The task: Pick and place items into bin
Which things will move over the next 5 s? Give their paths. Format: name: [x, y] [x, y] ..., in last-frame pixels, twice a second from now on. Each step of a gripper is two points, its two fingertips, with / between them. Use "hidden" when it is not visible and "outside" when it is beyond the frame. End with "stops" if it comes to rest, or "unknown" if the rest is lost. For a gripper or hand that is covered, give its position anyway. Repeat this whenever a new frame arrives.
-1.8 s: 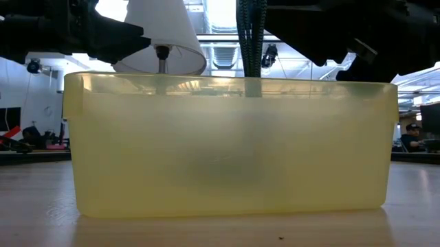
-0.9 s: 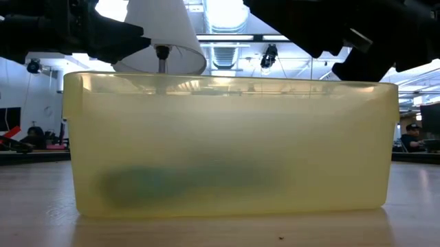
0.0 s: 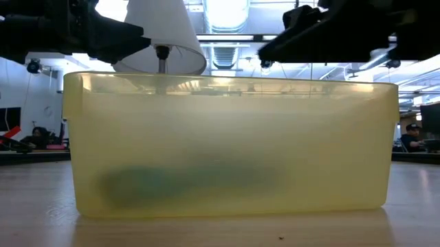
robot's right gripper: [272, 59]/[259, 59] outside/[396, 102] outside outside outside outside outside outside [417, 99]/[417, 99] [400, 79]/[400, 79] [400, 1]/[399, 1]

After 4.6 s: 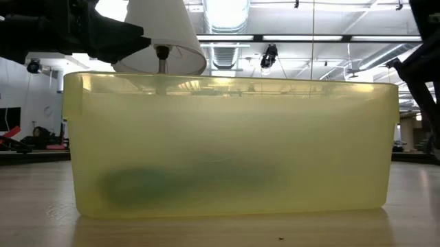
black cable bundle: hidden hidden hidden [234, 17] [239, 72] [240, 102] [224, 157] [221, 168] stops
robot's right gripper: [402, 79]/[401, 78] outside outside outside [220, 29]/[220, 29] [222, 44]/[222, 46] [218, 32]/[218, 42] [227, 27]/[220, 36] [416, 59]/[382, 73] outside outside

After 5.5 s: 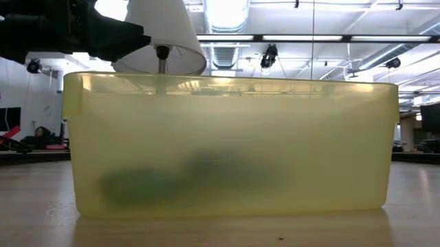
red cable bundle: hidden hidden hidden hidden hidden hidden hidden hidden [429, 37] [390, 39] [348, 40]
robot's right gripper: outside outside outside outside outside outside outside outside outside [395, 23]/[395, 23] [331, 56]/[331, 56]

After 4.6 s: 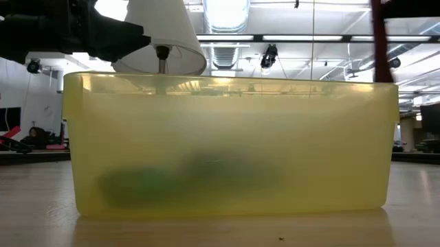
green braided cable bundle: [182, 183] [182, 183] [182, 183] [182, 183] [184, 183] [189, 184] stops
red cable bundle: [380, 40] [340, 40] [300, 40] [260, 30] [241, 102] [245, 151] [249, 150] stops
robot's left gripper: [151, 33]/[144, 23] [151, 32]/[144, 23] [151, 32]/[144, 23] [151, 32]/[144, 23] [151, 32]/[144, 23] [151, 33]/[144, 23] [150, 42]/[142, 33] [137, 50]/[134, 46] [129, 60]/[129, 60] [108, 55]/[108, 55] [105, 56]/[105, 56]
robot's right gripper: [377, 15]/[377, 15] [327, 60]/[327, 60] [308, 54]/[308, 54] outside outside [226, 5]/[224, 9] [256, 37]/[253, 37] [260, 47]/[259, 47] [258, 60]/[258, 60] [254, 37]/[253, 37] [270, 79]/[270, 79]

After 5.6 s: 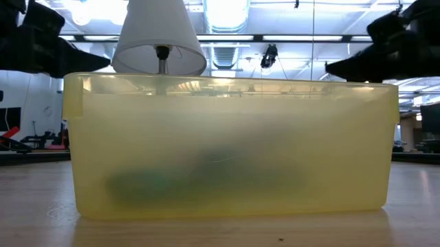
robot's right gripper: [323, 70]/[323, 70] [336, 73]/[336, 73] [341, 65]/[341, 65] stops

